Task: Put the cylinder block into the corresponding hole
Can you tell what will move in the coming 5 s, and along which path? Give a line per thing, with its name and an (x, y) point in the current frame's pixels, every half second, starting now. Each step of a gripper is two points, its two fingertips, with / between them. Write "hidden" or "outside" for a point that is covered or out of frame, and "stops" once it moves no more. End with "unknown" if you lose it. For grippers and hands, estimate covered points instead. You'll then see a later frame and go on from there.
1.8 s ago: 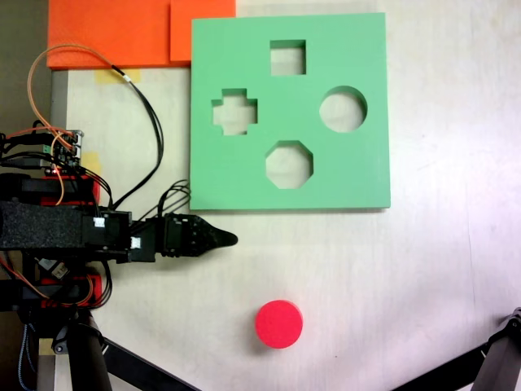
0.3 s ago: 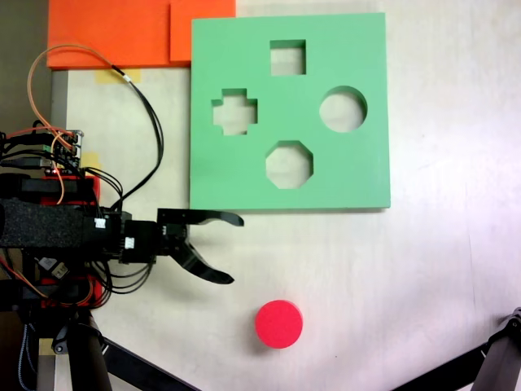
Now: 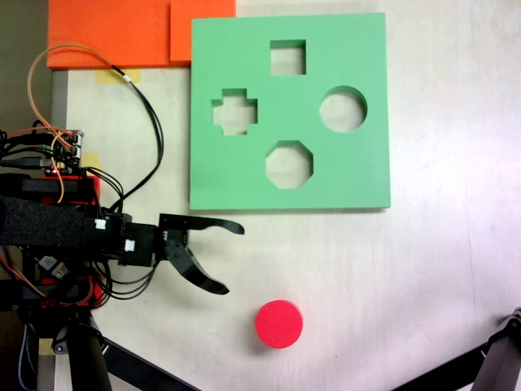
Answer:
red cylinder block: (278, 323) (278, 323) (278, 323) (279, 319) (280, 315) (305, 320) (309, 320) (308, 318) (309, 317) (307, 314) (309, 261)
black robot gripper: (243, 231)/(228, 292) (250, 265)/(202, 332) (289, 288)/(238, 352) (293, 291)/(254, 347) (298, 293)/(270, 343) (301, 281)/(290, 314) (310, 284)/(293, 324) (321, 292)/(291, 342) (332, 299)/(297, 355) (331, 297)/(306, 347) (327, 237)/(315, 294)

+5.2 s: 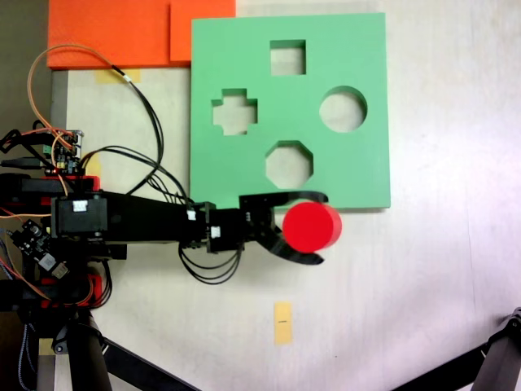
red cylinder block: (312, 227) (303, 150) (285, 169) (326, 124) (343, 103) (346, 98) (340, 103) (344, 107) stops
black robot gripper: (327, 200)/(322, 261) (310, 121)/(325, 179) (293, 142)/(305, 200) (330, 98)/(348, 153) (346, 77)/(367, 130) (348, 71)/(370, 123) (339, 77)/(362, 128) (321, 98)/(338, 160) (285, 171)/(295, 200) (254, 244)/(257, 244) (241, 237)/(243, 237)

